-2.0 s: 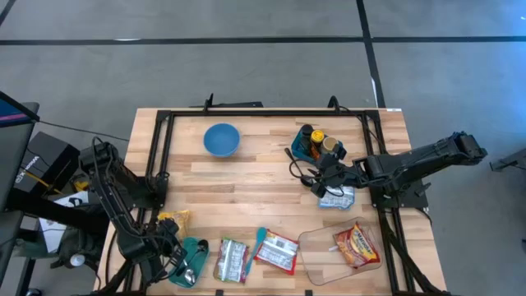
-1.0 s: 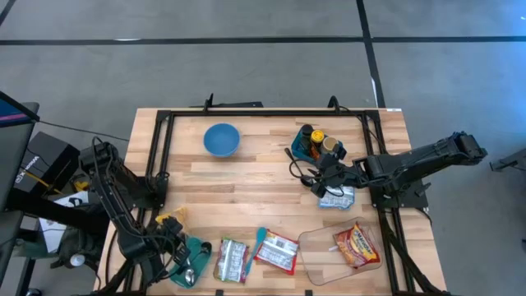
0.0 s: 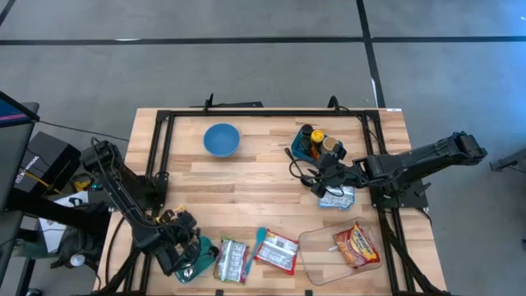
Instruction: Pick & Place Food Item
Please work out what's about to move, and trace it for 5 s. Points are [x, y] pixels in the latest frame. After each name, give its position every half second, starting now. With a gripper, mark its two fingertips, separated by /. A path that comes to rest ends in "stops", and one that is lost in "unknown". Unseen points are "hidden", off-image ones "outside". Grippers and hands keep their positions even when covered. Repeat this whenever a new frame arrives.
yellow snack bag: [173, 224] [174, 228] [175, 231] [176, 232] [175, 232] [176, 231] [177, 231] [180, 229] [188, 223] [195, 217] [200, 214]
robot's left gripper: [194, 232]/[194, 232] [192, 229]/[192, 229] [180, 209]/[180, 209] [164, 215]/[164, 215] [158, 216]/[158, 216] [159, 215]/[159, 215] [159, 230]/[159, 230] [164, 234]/[164, 234] [176, 226]/[176, 226] [189, 213]/[189, 213] [193, 207]/[193, 207]

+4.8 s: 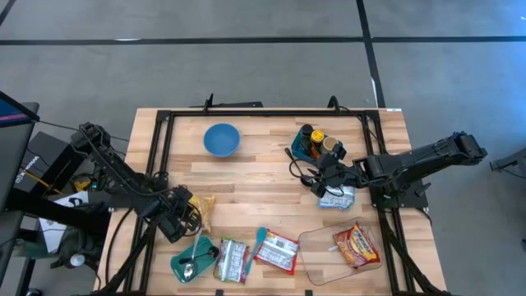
yellow snack bag: [200, 214] [199, 214] [200, 213] [205, 207] [209, 202] [212, 199] stops
robot's left gripper: [192, 209]/[192, 209] [190, 213]/[190, 213] [184, 226]/[184, 226] [185, 234]/[185, 234] [189, 218]/[189, 218] [194, 209]/[194, 209] [194, 208]/[194, 208] [190, 202]/[194, 204] [190, 202]/[197, 205] [193, 206]/[198, 208] [196, 204]/[197, 205]

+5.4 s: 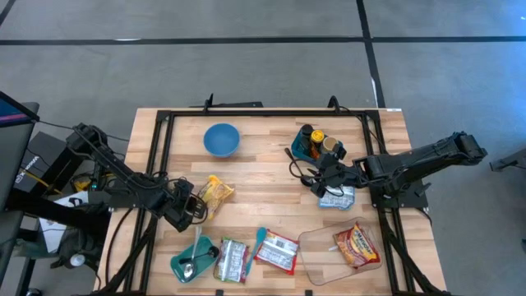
yellow snack bag: [214, 197] [223, 193] [227, 192] [228, 190] [232, 182] [241, 179] [257, 179] [267, 180] stops
robot's left gripper: [198, 201]/[198, 201] [213, 202]/[213, 202] [222, 194]/[222, 194] [225, 188]/[225, 188] [230, 179]/[230, 179] [236, 177]/[236, 177] [254, 177]/[254, 177] [267, 179]/[267, 179] stops
robot's right gripper: [308, 169]/[312, 162] [308, 169]/[312, 162] [308, 169]/[312, 162] [305, 168]/[309, 161] [298, 170]/[302, 163] [284, 185]/[286, 176] [283, 192]/[285, 183] stops

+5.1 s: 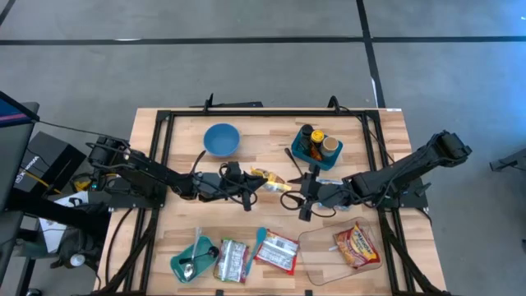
yellow snack bag: [269, 181] [268, 180] [268, 180] [268, 180] [270, 181] [275, 186] [279, 192] [280, 195] [284, 199] stops
robot's right gripper: [285, 194]/[288, 182] [284, 191]/[287, 181] [285, 188]/[286, 183] [285, 185]/[285, 185] [285, 185]/[285, 185] [287, 186]/[287, 186] [287, 186]/[287, 186] [291, 188]/[291, 188] [294, 192]/[294, 192] stops

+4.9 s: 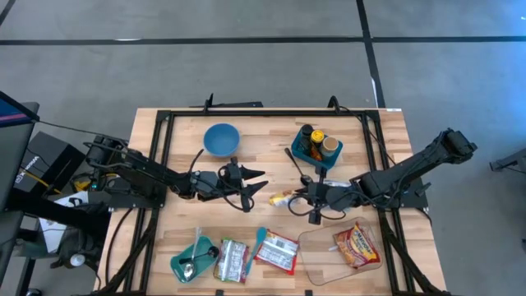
yellow snack bag: [285, 199] [286, 211] [302, 222] [321, 229] [338, 236] [344, 245] [349, 252] [353, 260] [354, 262] [350, 259] [348, 249]
robot's right gripper: [294, 193]/[294, 193] [295, 205]/[295, 205] [310, 215]/[310, 215] [333, 220]/[333, 220] [350, 229]/[350, 229] [363, 249]/[363, 249] [364, 253]/[364, 253] [366, 260]/[366, 260] [369, 262]/[369, 262] [362, 256]/[362, 256] [359, 246]/[359, 246]

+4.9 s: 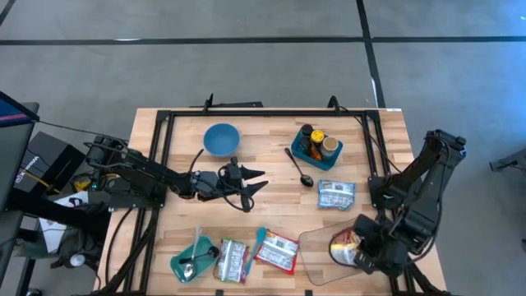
robot's right gripper: [359, 248]/[359, 248] [355, 239]/[355, 239] [355, 237]/[355, 237] [359, 241]/[359, 241] [358, 250]/[358, 250] [360, 247]/[360, 247] [364, 246]/[364, 246] [365, 246]/[367, 244] [367, 242]/[372, 237] [372, 232]/[376, 228] [350, 233]/[352, 229]

